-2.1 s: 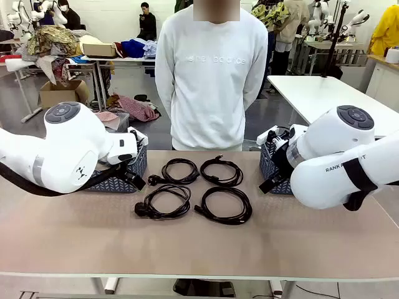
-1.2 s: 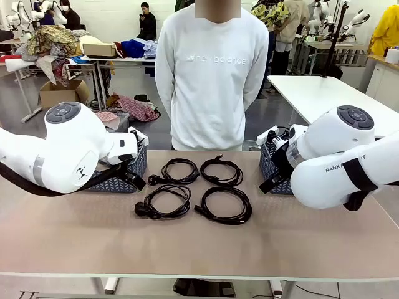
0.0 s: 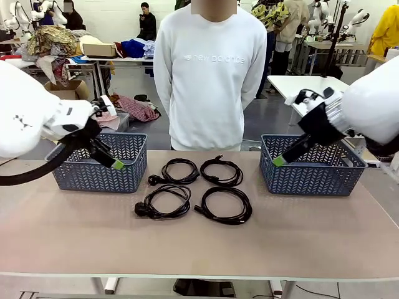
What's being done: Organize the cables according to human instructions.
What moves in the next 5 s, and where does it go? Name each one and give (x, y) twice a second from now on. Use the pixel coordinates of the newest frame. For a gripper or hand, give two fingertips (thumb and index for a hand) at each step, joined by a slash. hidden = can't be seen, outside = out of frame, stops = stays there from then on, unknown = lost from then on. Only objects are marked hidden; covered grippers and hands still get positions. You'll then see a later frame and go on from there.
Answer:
hand on the left: outside outside outside (170, 149)/(168, 154) (169, 151)/(166, 156) (166, 153)/(163, 159) (163, 154)/(160, 161) (172, 154)/(169, 160) stops
hand on the right: outside outside (241, 153)/(244, 159) (244, 142)/(247, 147) (254, 133)/(260, 139) (268, 131)/(277, 139) (282, 129)/(294, 138) (291, 129)/(301, 139) outside outside outside
robot's right gripper: (288, 153)/(275, 164) (300, 145)/(288, 153) (303, 145)/(292, 153) (303, 145)/(292, 154) (303, 145)/(292, 153) (303, 145)/(292, 153) (303, 145)/(292, 153) (296, 149)/(285, 159) (270, 171)/(259, 185) (255, 182)/(247, 198) (254, 182)/(246, 198)

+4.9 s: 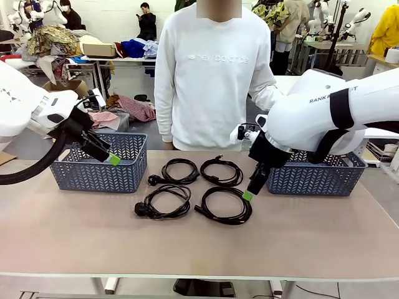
robot's right gripper: (254, 182)/(246, 198) (253, 183)/(245, 199) (236, 194)/(230, 212) (231, 201)/(226, 220) (224, 206)/(219, 225) (222, 209)/(217, 228) (218, 211)/(212, 231) (217, 213)/(211, 232) (217, 219)/(213, 231) (215, 223)/(214, 225) (216, 224)/(215, 227)

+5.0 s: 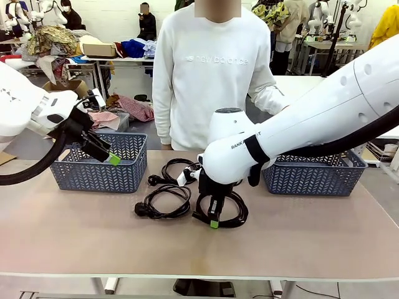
coiled black cable: (221, 209) (228, 196) (239, 181) (263, 155) (291, 143) (293, 144) (299, 144) (309, 142) (310, 142) (307, 140) (304, 157)
robot's right gripper: (216, 224)/(215, 227) (224, 219)/(222, 221) (234, 195)/(233, 197) (266, 168)/(267, 170) (300, 155)/(301, 157) (299, 156)/(300, 158) (299, 157)/(300, 159) (312, 154)/(313, 156) (314, 153)/(315, 155) (310, 148)/(311, 150) (308, 149)/(309, 152)

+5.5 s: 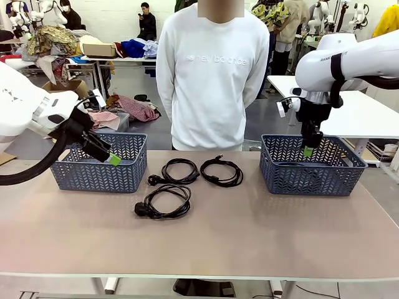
hand on the left: outside outside outside outside outside outside outside outside (151, 148)/(146, 153) (101, 120)/(95, 125) (109, 133)/(106, 145)
robot's right gripper: (305, 146)/(308, 155) (305, 144)/(310, 156) (307, 142)/(311, 154) (305, 142)/(309, 154) (294, 141)/(292, 154) (279, 159)/(274, 176) (273, 169)/(267, 185) stops

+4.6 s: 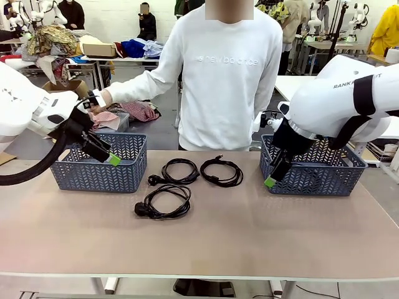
hand on the left: (89, 113)/(82, 118) (114, 138)/(112, 151) (112, 138)/(108, 151) (107, 137)/(104, 150) (106, 137)/(104, 150) outside outside outside (107, 135)/(104, 148) stops
robot's left gripper: (117, 162)/(109, 148) (117, 162)/(109, 148) (117, 162)/(109, 148) (132, 168)/(128, 148) (155, 186)/(158, 164) (153, 206)/(159, 185) (154, 207)/(159, 185) (155, 210)/(161, 188) (163, 220)/(168, 200) (161, 227)/(167, 208) (162, 229)/(167, 209)

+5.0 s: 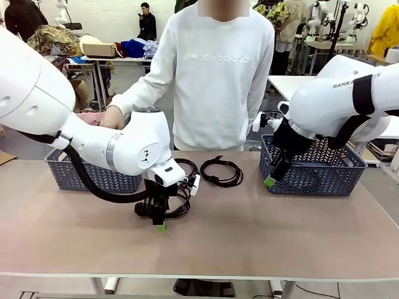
coiled black power cord with plug: (164, 202) (164, 202) (164, 202) (164, 204) (165, 205) (163, 191) (154, 158) (142, 143) (142, 144) (139, 143) (124, 136)
hand on the left: (108, 135)/(105, 148) (109, 135)/(107, 148) (110, 136)/(107, 149) (110, 136)/(108, 149) (111, 132)/(109, 145) (115, 116)/(112, 128) outside outside outside outside outside
robot's left gripper: (162, 229)/(167, 209) (162, 230)/(167, 210) (163, 228)/(167, 216) (165, 223)/(166, 221) (165, 224)/(166, 221) (167, 208)/(168, 205) (155, 172)/(156, 169) (143, 157)/(144, 153) (143, 157)/(144, 154) (142, 157)/(143, 154) (123, 149)/(125, 146)

